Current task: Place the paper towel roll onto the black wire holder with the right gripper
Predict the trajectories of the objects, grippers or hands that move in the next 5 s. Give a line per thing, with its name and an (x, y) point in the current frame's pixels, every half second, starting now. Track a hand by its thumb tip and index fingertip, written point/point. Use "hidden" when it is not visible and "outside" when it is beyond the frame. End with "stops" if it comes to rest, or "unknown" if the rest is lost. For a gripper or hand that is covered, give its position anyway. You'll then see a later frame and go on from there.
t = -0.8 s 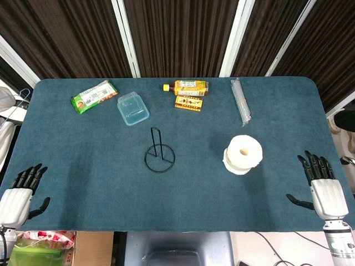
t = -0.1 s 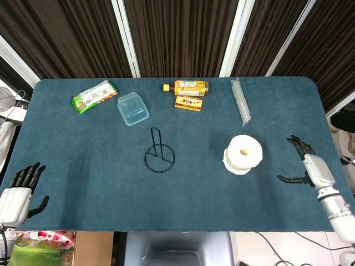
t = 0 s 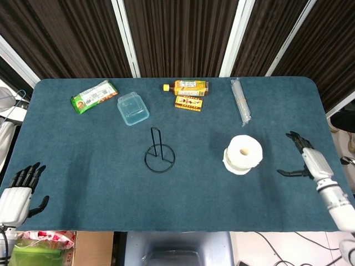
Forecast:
white paper towel roll: (242, 155) (242, 155) (240, 155) (237, 154) (232, 144) (217, 126) (182, 117) (160, 118) (151, 122) (151, 129) (156, 144)
right robot hand: (277, 171)/(286, 134) (261, 169)/(265, 133) (248, 168)/(249, 135) (243, 167)/(243, 137) (239, 160)/(240, 126) (224, 145)/(229, 105) (189, 137)/(197, 95) (167, 137)/(173, 95) (159, 140)/(162, 100) (158, 144)/(161, 107) (168, 150)/(169, 109)

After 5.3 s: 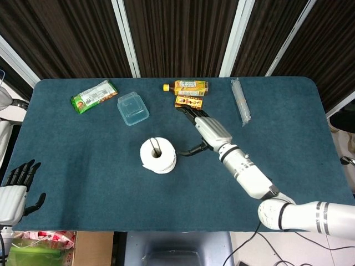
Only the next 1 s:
left robot hand: (44, 193)/(41, 163) (45, 194)/(43, 163) (50, 193)/(49, 164)
right robot hand: (177, 152)/(176, 108) (242, 176)/(236, 135) (287, 202)/(293, 163)

